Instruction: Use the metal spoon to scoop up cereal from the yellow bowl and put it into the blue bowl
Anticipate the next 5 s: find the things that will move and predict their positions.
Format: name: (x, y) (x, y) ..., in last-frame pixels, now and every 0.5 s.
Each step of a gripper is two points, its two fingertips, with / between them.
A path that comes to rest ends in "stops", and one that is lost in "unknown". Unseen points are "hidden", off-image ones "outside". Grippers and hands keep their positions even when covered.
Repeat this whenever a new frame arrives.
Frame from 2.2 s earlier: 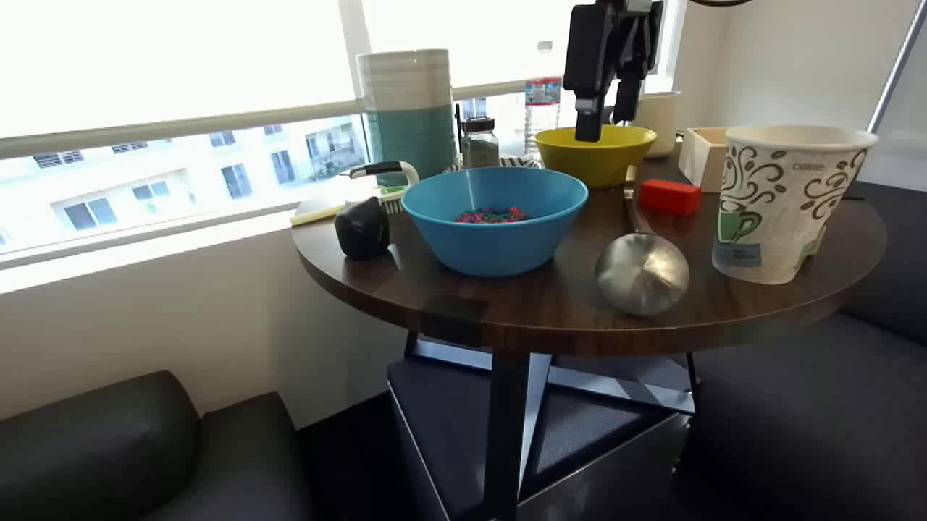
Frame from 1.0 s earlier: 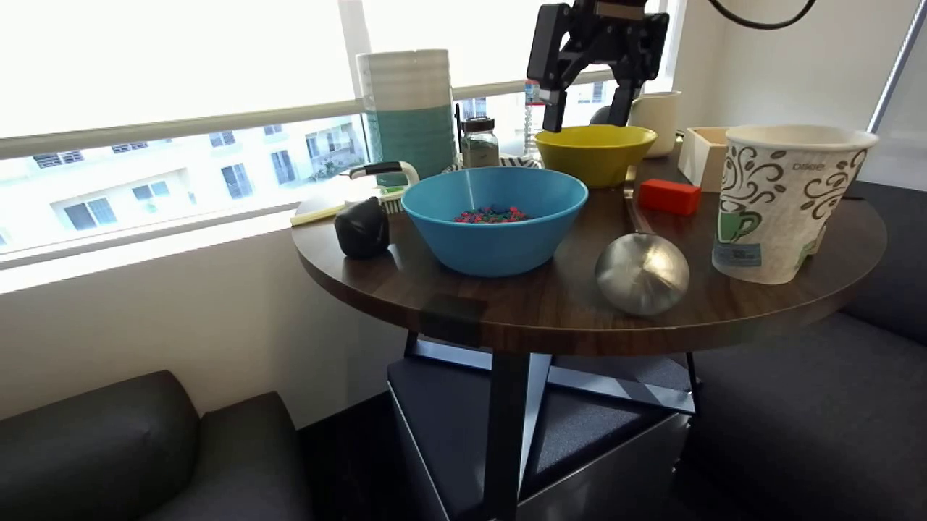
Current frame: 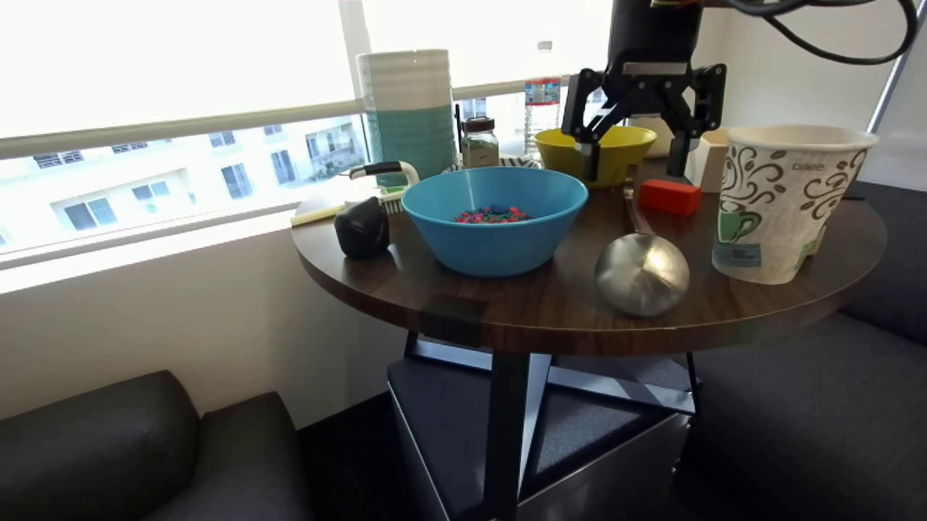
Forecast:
metal ladle: (640, 253) (640, 253) (640, 253) (637, 252) (657, 250) (672, 242) (671, 208) (673, 155) (674, 125) (659, 108) (639, 67)
gripper: (671, 175)/(593, 180) (681, 193)/(600, 195) (653, 211)/(599, 209) (646, 220)/(599, 218) (628, 222)/(615, 222) (625, 219)/(613, 218) (619, 188)/(607, 187) (605, 138)/(593, 137) (598, 100)/(586, 99) (589, 85)/(578, 84) (555, 18)/(545, 16)

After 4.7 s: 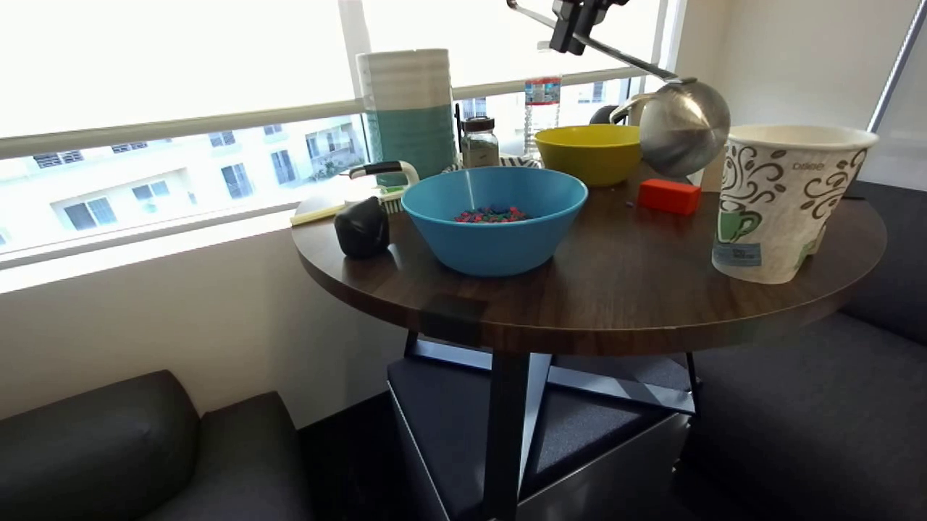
metal ladle: (643, 87) (635, 50) (622, 26) (618, 15) (617, 21) (613, 36) (609, 51) (603, 64) (598, 76) (594, 87) (587, 95)
gripper: (572, 52)/(560, 50) outside outside outside outside outside outside outside (553, 3)/(549, 3) (552, 36)/(549, 37) (549, 55)/(547, 56)

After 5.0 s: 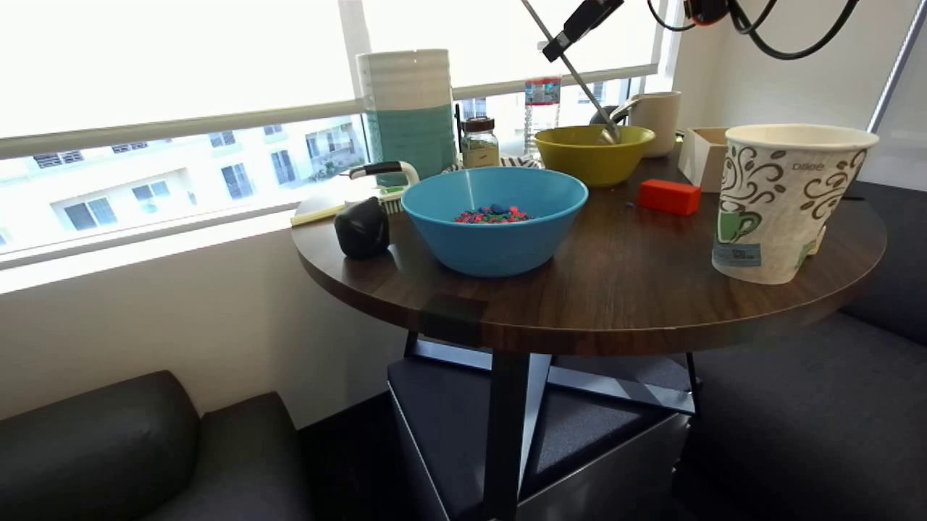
metal ladle: (587, 95) (580, 98) (573, 97) (567, 98) (563, 97) (560, 91) (566, 79) (573, 59) (570, 38) (559, 34) (546, 64)
gripper: (549, 55)/(547, 56) (542, 60)/(539, 62) (539, 50)/(536, 51) (537, 51)/(534, 51) (533, 48)/(530, 49) (531, 29)/(528, 30) (541, 11)/(539, 12) outside outside outside outside

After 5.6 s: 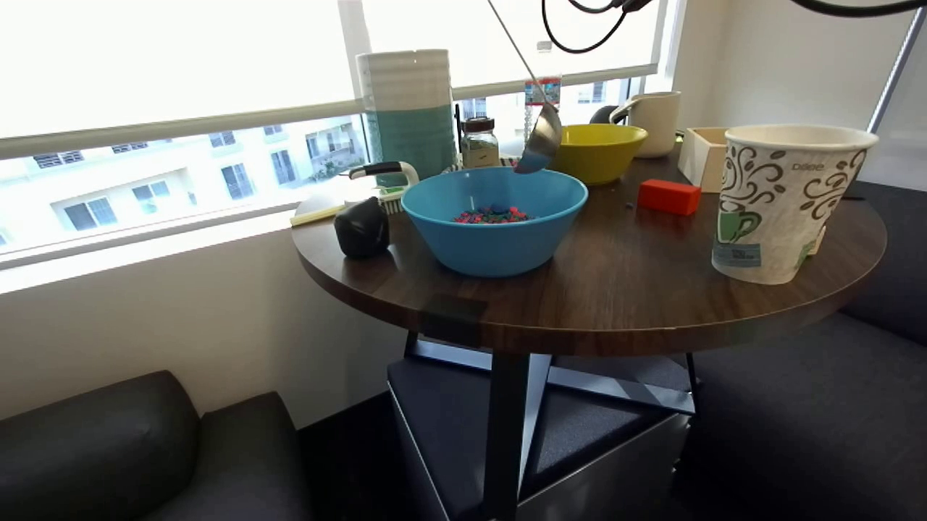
metal ladle: (530, 101) (511, 109) (506, 99) (502, 86) (502, 78) (502, 71) (503, 64) (496, 52) (490, 41) (496, 37) (528, 46)
scoop of colourful cereal: (517, 166) (517, 187) (517, 193) (517, 199) (515, 204) (512, 209) stops
gripper: outside (418, 20)/(417, 15) (409, 35)/(407, 31) (388, 23)/(386, 20) (400, 36)/(400, 34) (399, 44)/(399, 43) (388, 31)/(388, 31) (379, 30)/(379, 30) outside outside outside

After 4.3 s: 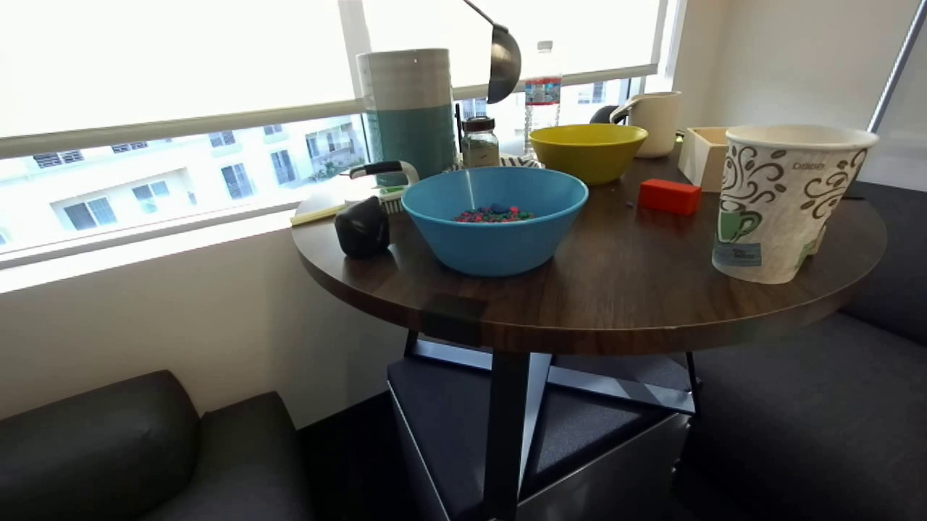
metal ladle: (485, 33) (517, 43) (549, 53) (576, 62) (561, 45) (539, 17) hidden hidden hidden (412, 6) (416, 24)
gripper: outside outside outside (513, 3)/(509, 1) outside outside outside outside outside outside outside

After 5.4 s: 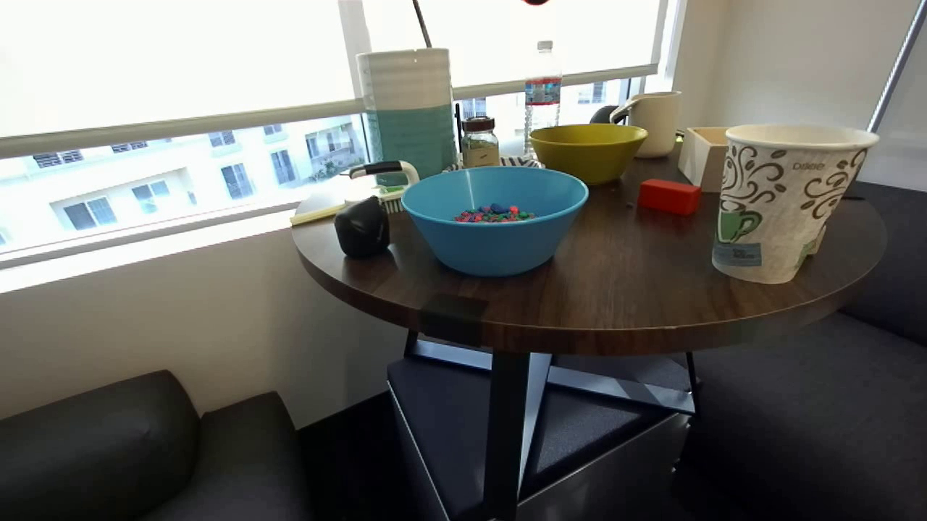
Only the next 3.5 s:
metal ladle: (420, 46) (418, 53) (409, 75) (405, 89) (397, 92) (391, 94) stops
gripper: outside outside (384, 5)/(382, 5) (394, 42)/(392, 43) (395, 49)/(392, 50) (397, 42)/(388, 44) outside outside

